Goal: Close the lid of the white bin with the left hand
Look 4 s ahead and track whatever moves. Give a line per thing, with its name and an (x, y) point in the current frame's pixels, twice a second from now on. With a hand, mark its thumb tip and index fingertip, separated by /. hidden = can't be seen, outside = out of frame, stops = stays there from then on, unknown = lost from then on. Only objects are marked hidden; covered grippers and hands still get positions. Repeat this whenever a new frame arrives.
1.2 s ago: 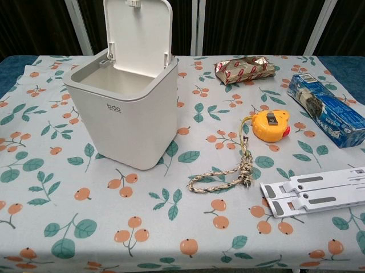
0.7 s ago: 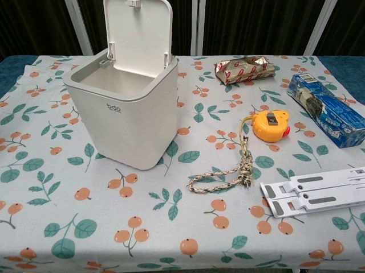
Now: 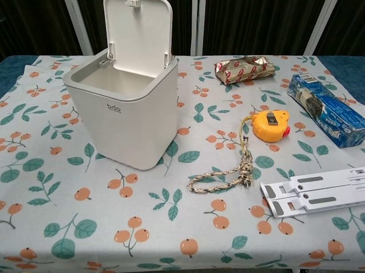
white bin lid: (139, 35) (139, 35) (137, 35) (128, 37) (120, 50) (119, 64) (119, 72) stops
left robot hand: outside (103, 29)/(120, 0) (123, 45)/(147, 0) (100, 58)/(144, 6) (75, 75)/(127, 30) (60, 97)/(111, 52) (54, 113)/(102, 65) (54, 116)/(100, 67) outside

